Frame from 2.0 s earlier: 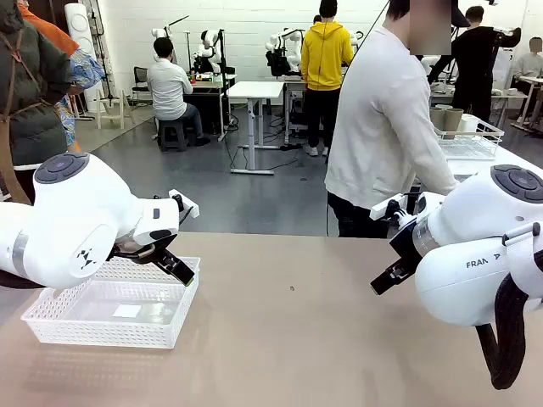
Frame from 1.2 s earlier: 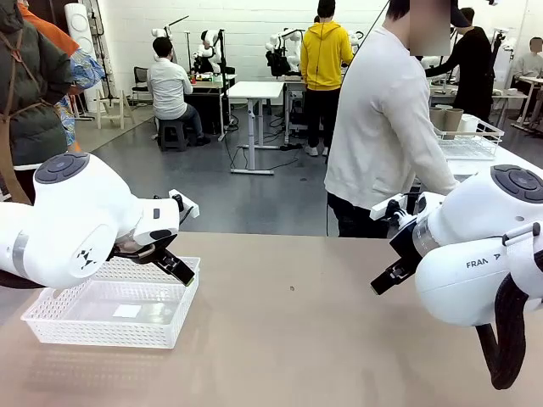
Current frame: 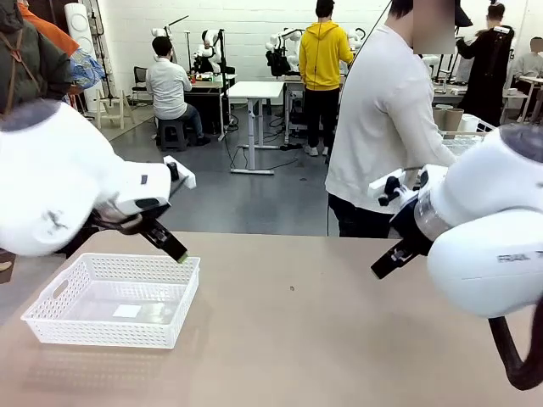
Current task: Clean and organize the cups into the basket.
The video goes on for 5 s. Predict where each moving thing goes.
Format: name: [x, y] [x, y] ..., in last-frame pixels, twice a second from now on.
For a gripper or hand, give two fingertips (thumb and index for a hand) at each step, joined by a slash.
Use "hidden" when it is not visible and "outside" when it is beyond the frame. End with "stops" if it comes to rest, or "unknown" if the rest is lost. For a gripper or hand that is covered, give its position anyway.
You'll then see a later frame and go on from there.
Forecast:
brown cup: [435, 123] hidden [476, 105] [470, 105] [467, 98] [467, 98] [467, 112] [463, 117] [461, 116] [467, 117] [474, 118]
blue towel: hidden [458, 133] [471, 116] [468, 110] [466, 99] [464, 100] [468, 126] [470, 133] stops
hand on the right: outside [458, 121]/[466, 120] outside [461, 116]/[467, 110] [461, 98]/[467, 93] [461, 93]/[467, 90] [459, 109]/[465, 107] [462, 113]/[468, 110] [459, 112]/[466, 109] [460, 115]/[468, 113] [462, 118]/[472, 118]
hand on the left: outside outside [486, 93]/[495, 89] outside outside outside [476, 101]/[486, 98] [458, 105]/[465, 105] outside outside [452, 121]/[461, 116]
robot's left gripper: [182, 259]/[157, 236] [140, 249]/[116, 220] [150, 247]/[126, 223] [113, 190]/[115, 203] [32, 151]/[55, 194] outside/[9, 210] outside/[2, 212] stops
robot's right gripper: [409, 253]/[377, 275] [449, 236]/[402, 261] [435, 232]/[391, 250] [481, 197]/[471, 180] outside outside outside stops

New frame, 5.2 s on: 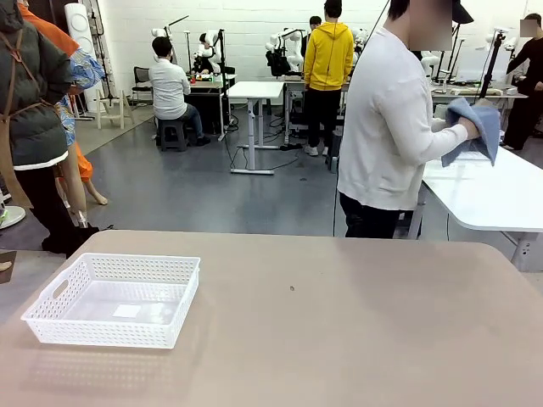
brown cup: [477, 119] [478, 124] [478, 129] [476, 146] [458, 196] [406, 272] [403, 288] stops
blue towel: [471, 131] [473, 153] [474, 176] [474, 187] [473, 186] [473, 186] [473, 186] [474, 185] [463, 171] [460, 142] [469, 126]
hand on the right: [462, 120]/[473, 120] [474, 144]/[484, 147] [486, 168]/[494, 175] [493, 183]/[499, 192] [449, 203]/[459, 217] [388, 269]/[387, 296] [414, 260]/[412, 281] [469, 202]/[472, 213] [469, 170]/[474, 178] [462, 146]/[469, 150] [470, 126]/[478, 131]
hand on the left: [452, 121]/[461, 116] [458, 122]/[466, 114] [464, 123]/[472, 113] [472, 131]/[485, 125] [484, 150]/[504, 151] [473, 165]/[487, 166] [464, 167]/[476, 169] [448, 162]/[456, 162] [445, 157]/[452, 155] outside outside
robot's left gripper: outside/[5, 212] outside/[5, 212] outside/[5, 212] outside/[5, 212] outside/[5, 212] outside/[5, 212] outside/[5, 214] [22, 209]/[11, 238] [53, 233]/[21, 242] [50, 258]/[14, 260] [42, 264]/[5, 260]
robot's right gripper: outside outside outside outside outside outside outside outside outside outside [517, 293]/[532, 305]

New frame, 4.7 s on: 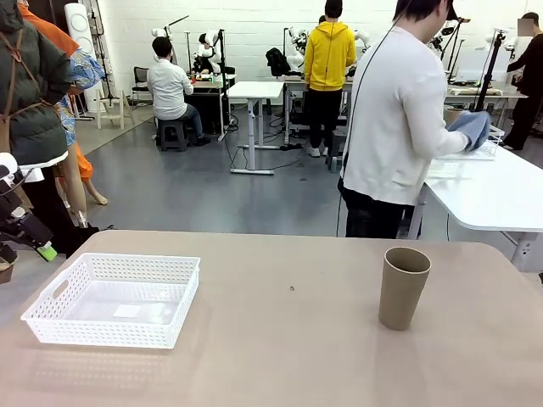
light green cup: hidden hidden hidden hidden hidden hidden [465, 127] [467, 129] [468, 128] [464, 118] [468, 111]
blue towel: [467, 132] [470, 121] [471, 121] [467, 131] [466, 145] [470, 149] [471, 148] [473, 150] [474, 150] [478, 137] [479, 131]
hand on the right: [467, 134]/[475, 138] [472, 121]/[479, 126] [469, 120]/[478, 123] [467, 125]/[475, 126] [465, 128]/[473, 130] [466, 127]/[473, 131] [467, 128]/[475, 130] [469, 130]/[476, 132] [469, 129]/[476, 132] [474, 122]/[484, 125] [473, 121]/[482, 123]
hand on the left: outside outside [451, 110]/[458, 106] [448, 116]/[456, 113] [452, 119]/[461, 117] [459, 119]/[467, 116] [457, 121]/[467, 118] [455, 123]/[465, 122] [458, 123]/[468, 120] [454, 119]/[463, 113] [454, 113]/[466, 103]
robot's left gripper: [50, 257]/[15, 260] [31, 266]/outside [24, 268]/outside [21, 277]/outside [21, 278]/outside [21, 278]/outside [21, 278]/outside [37, 278]/[9, 265] [43, 284]/[16, 272] [46, 289]/[19, 277] [49, 299]/[23, 287]
robot's right gripper: outside [492, 298]/[509, 317] [468, 290]/[483, 312] [451, 275]/[460, 299] [443, 267]/[451, 290] [444, 267]/[451, 290] [433, 265]/[445, 293] [421, 271]/[435, 297] [410, 273]/[425, 297] [400, 278]/[416, 302] [387, 281]/[403, 305]

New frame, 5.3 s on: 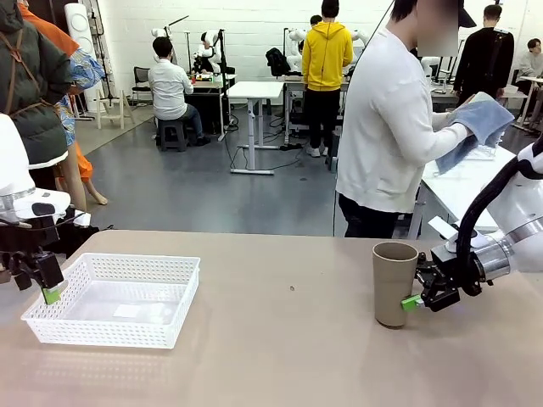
white plastic basket: [115, 301] [115, 301] [115, 301] [115, 301] [118, 301] [122, 302] [123, 309] [124, 313] [151, 304] [191, 296] [233, 293]
brown cup: [394, 284] [395, 286] [395, 287] [394, 287] [393, 288] [394, 289] [395, 290] [395, 287] [414, 254] [444, 210] [473, 176]
light green cup: [474, 111] [472, 118] [474, 121] [476, 123] hidden hidden hidden hidden hidden hidden hidden
blue towel: [477, 132] [471, 135] [466, 139] [463, 141] [464, 140] [469, 140] [465, 144] [466, 150] [463, 146] [459, 144] [456, 148]
hand on the right: [467, 124]/[476, 125] [463, 130]/[472, 133] [463, 134]/[472, 137] [461, 137]/[469, 138] [463, 134]/[472, 135] [472, 125]/[481, 128] [473, 128]/[481, 134] [470, 132]/[477, 139] [468, 129]/[475, 134] [467, 126]/[474, 130] outside
hand on the left: [459, 109]/[473, 97] outside [492, 131]/[501, 130] [490, 132]/[499, 130] [477, 128]/[486, 125] [458, 120]/[467, 116] [456, 120]/[468, 116] [460, 121]/[474, 118] [458, 121]/[470, 118] [454, 122]/[465, 119] [451, 125]/[463, 122]
robot's left gripper: [52, 301]/[26, 289] [52, 305]/[27, 293] [59, 308]/[31, 296] [70, 313]/[36, 304] [66, 322]/[39, 314] [58, 319]/[42, 314] [52, 317]/[48, 316] [52, 317]/[48, 316] [69, 311]/[65, 310] [123, 301]/[119, 300] [169, 304]/[164, 304]
robot's right gripper: [387, 282]/[403, 307] [382, 291]/[400, 316] [377, 297]/[396, 322] [375, 296]/[395, 323] [372, 299]/[390, 324] [375, 301]/[389, 321] [374, 305]/[384, 319] [377, 302]/[387, 316] [390, 271]/[402, 289] [420, 224]/[431, 243] [446, 187]/[456, 206]

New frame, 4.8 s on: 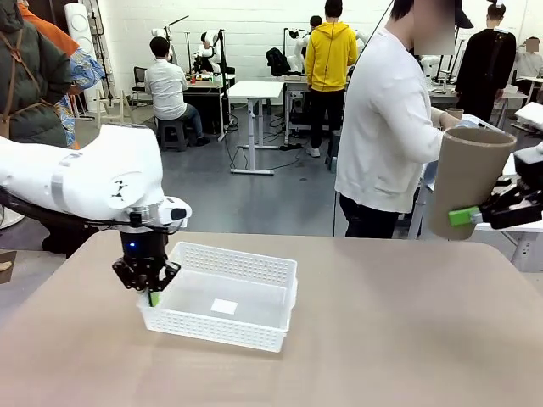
white plastic basket: [221, 297] [252, 287] [254, 298] [255, 303] stops
brown cup: [467, 181] [480, 167] [479, 167] [478, 167] [467, 164] [398, 156] [322, 188] [301, 220] [286, 250] [279, 270] [280, 280]
light green cup: hidden hidden [471, 117] [471, 113] [473, 116] hidden hidden [482, 125] hidden hidden hidden
blue towel: [458, 148] [454, 149] [461, 138] [466, 131] [465, 136] hidden [473, 147] [469, 147] [466, 150] [457, 148] [457, 150]
hand on the left: [451, 125]/[463, 122] outside [457, 113]/[472, 105] outside outside outside outside outside outside outside outside
robot's left gripper: [153, 304]/[149, 303] [185, 303]/[181, 303] [191, 315]/[186, 315] stops
robot's right gripper: [439, 200]/[449, 218] [449, 186]/[457, 203] [448, 186]/[456, 203] [448, 186]/[456, 203] [448, 186]/[456, 203] [373, 168]/[371, 183] [333, 215]/[326, 225] [311, 238]/[308, 250] [300, 261]/[300, 277] [292, 280]/[293, 296] [295, 290]/[296, 307]

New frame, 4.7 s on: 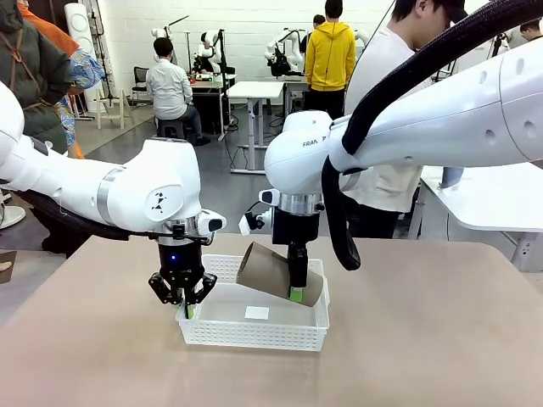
brown cup: [279, 276] [281, 282] [283, 289] [277, 311] stops
light green cup: hidden hidden hidden hidden [483, 129] hidden hidden hidden [436, 290] stops
blue towel: [458, 152] [456, 149] [454, 146] [455, 150] [461, 152] [492, 179] [499, 185] stops
hand on the right: outside outside outside outside [458, 146]/[467, 153] outside outside outside [419, 284]/[416, 316] [455, 216]/[455, 235] [476, 175]/[479, 186]
hand on the left: outside outside outside outside [465, 129]/[479, 119] [457, 131]/[469, 121] [461, 141]/[472, 135] [467, 154]/[479, 150] [473, 166]/[487, 166] [467, 169]/[478, 170] [462, 170]/[473, 172]
robot's right gripper: [293, 284]/[295, 301] [296, 294]/[297, 310] [297, 297]/[298, 313] [295, 293]/[297, 311] [294, 249]/[296, 269] [377, 190]/[384, 217] [489, 208]/[517, 242] [499, 226]/[527, 257] [496, 224]/[522, 254] stops

